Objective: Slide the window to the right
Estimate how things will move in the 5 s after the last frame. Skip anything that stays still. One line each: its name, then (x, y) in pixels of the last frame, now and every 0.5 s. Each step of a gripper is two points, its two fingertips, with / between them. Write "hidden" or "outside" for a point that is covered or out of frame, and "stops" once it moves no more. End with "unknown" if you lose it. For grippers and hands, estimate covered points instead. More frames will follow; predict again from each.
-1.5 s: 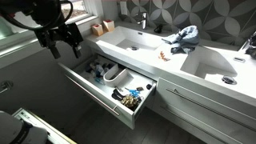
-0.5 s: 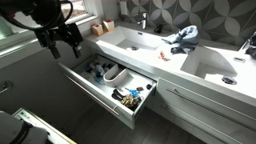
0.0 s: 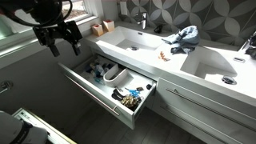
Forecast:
gripper: (78, 55)/(59, 56) (71, 37)/(51, 42) (64, 33)/(42, 37) (61, 27)/(39, 32) (47, 17)/(28, 23) (38, 10)/(32, 13) (34, 10)/(34, 10) (37, 10)/(37, 10) (41, 13)/(41, 13) (45, 15)/(45, 15) (45, 15)/(45, 15)

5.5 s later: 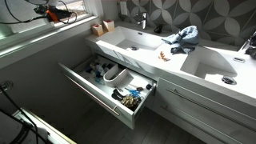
white-framed frosted sliding window pane: (24, 18) (25, 17) (28, 17) (32, 17) (36, 16) (36, 16) (37, 16) (39, 16) (41, 15) (43, 15) (45, 15)
gripper: (45, 15)/(45, 15) (46, 15)/(46, 15) (50, 14)/(50, 14) (56, 12)/(56, 12) (61, 10)/(61, 10) (62, 9)/(62, 9) (62, 10)/(62, 10) (64, 9)/(64, 9) (70, 7)/(70, 7) (77, 5)/(77, 5) outside

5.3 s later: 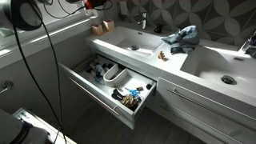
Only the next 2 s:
gripper: outside outside outside (96, 1)/outside (92, 15)/(81, 10)

